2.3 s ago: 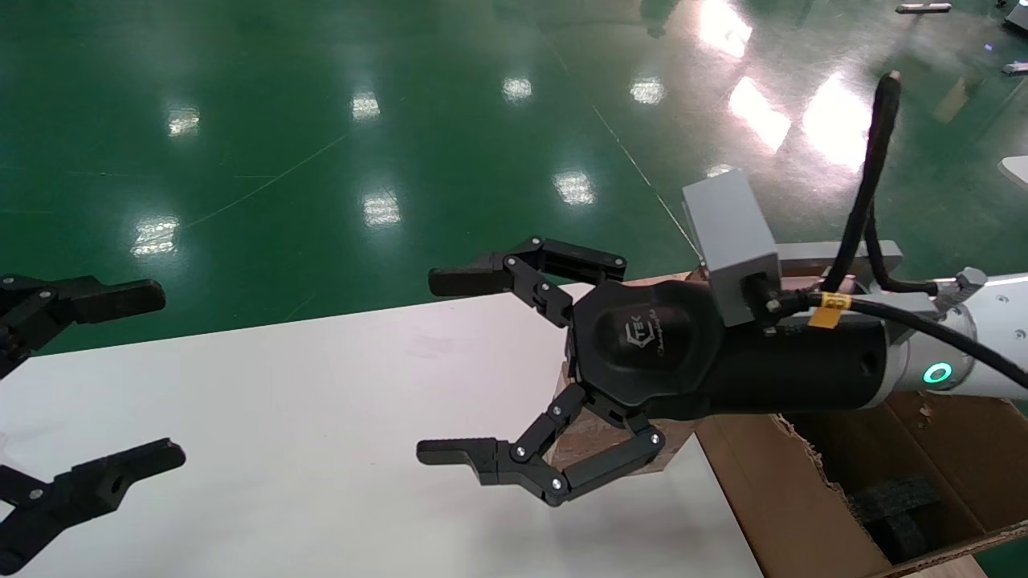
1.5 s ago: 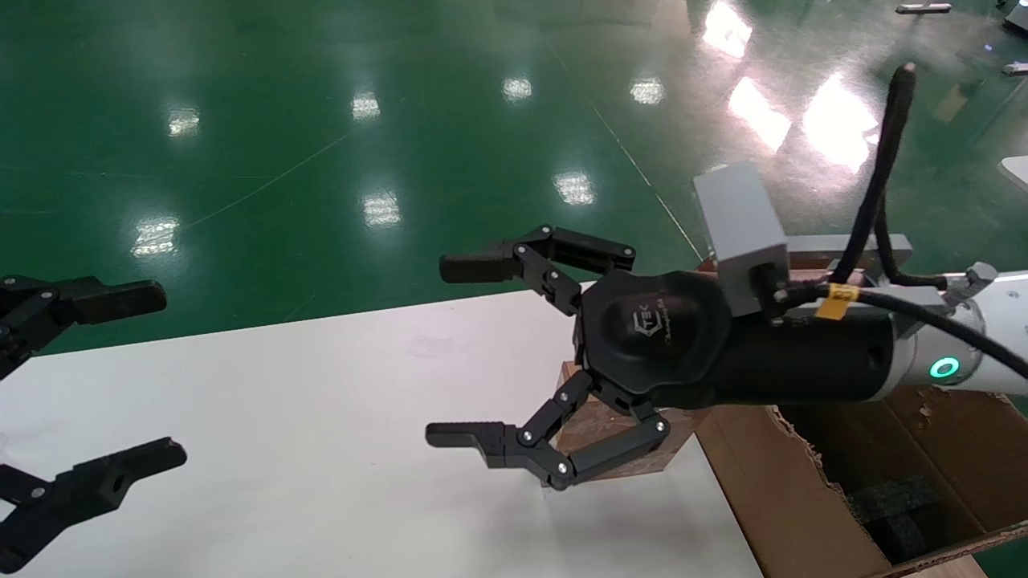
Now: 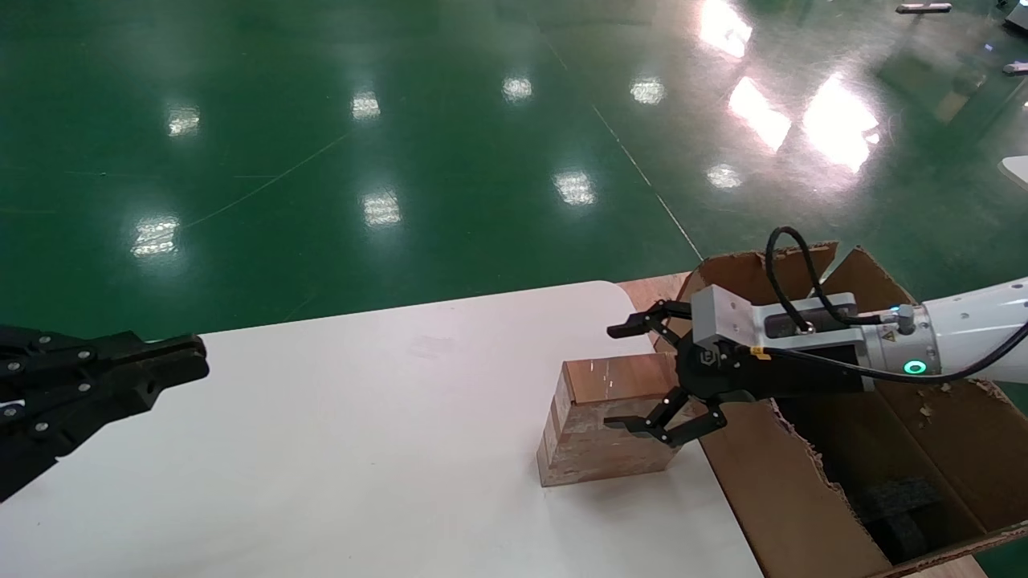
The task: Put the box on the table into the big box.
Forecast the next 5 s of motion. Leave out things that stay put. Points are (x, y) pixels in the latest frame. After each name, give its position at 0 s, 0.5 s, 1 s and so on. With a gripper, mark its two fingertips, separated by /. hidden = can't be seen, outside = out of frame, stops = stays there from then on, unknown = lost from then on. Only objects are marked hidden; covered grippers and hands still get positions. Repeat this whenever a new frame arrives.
small taped cardboard box: (617, 417) (617, 417) (617, 417) (618, 416) (618, 402) (642, 364) (758, 355) (874, 346) (922, 347) (924, 355) (922, 369)
robot's left gripper: (101, 370)/(98, 352) (101, 364)/(100, 357) (100, 372)/(98, 350) (95, 400)/(86, 329) (77, 433)/(64, 310) (67, 445)/(53, 304) stops
robot's right gripper: (606, 417)/(607, 346) (618, 418)/(619, 349) (617, 417)/(619, 348) (614, 414)/(616, 352) (608, 399)/(609, 360) (642, 263)/(650, 236) (838, 150)/(859, 136) (904, 243)/(929, 235) (928, 282)/(956, 276) (922, 293)/(949, 289) (921, 310)/(947, 306)

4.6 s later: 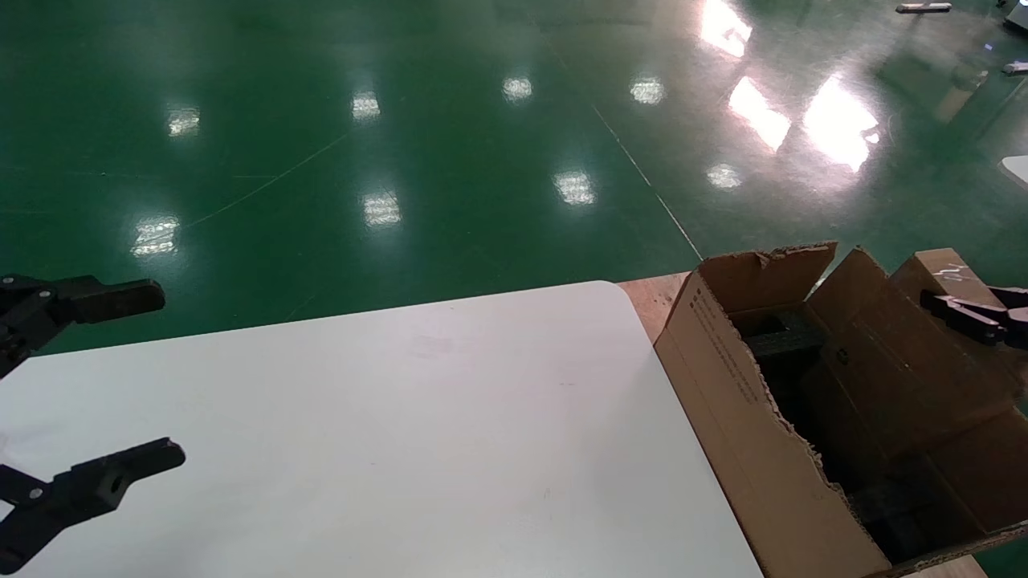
small taped cardboard box: (924, 355) (922, 372) (928, 382) (922, 393) (913, 403) (906, 408) (901, 412) (896, 411) (871, 419) (837, 433) (837, 433)
robot's right gripper: (921, 296)/(948, 291) (923, 314)/(949, 310) (928, 327)/(953, 323) (926, 347)/(952, 343) (918, 366)/(942, 362) (900, 376)/(924, 372) (901, 377)/(924, 373) (902, 374)/(927, 369) (900, 376)/(937, 369) (855, 348)/(905, 335) (778, 277)/(827, 254)

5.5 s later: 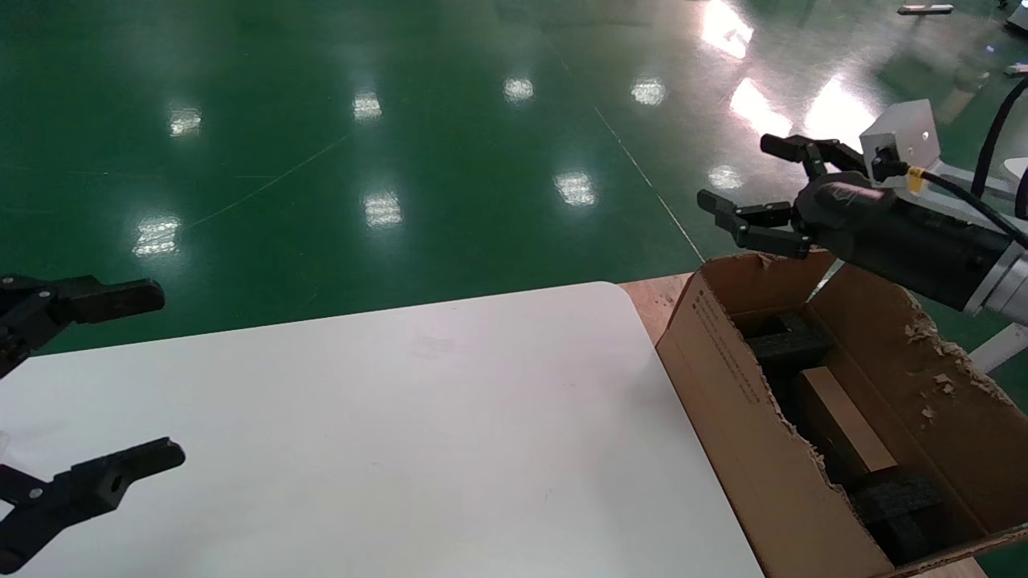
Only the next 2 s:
robot's right gripper: (710, 211)/(759, 169) (689, 207)/(737, 163) (587, 199)/(629, 141) (489, 240)/(522, 156) (429, 337)/(448, 220)

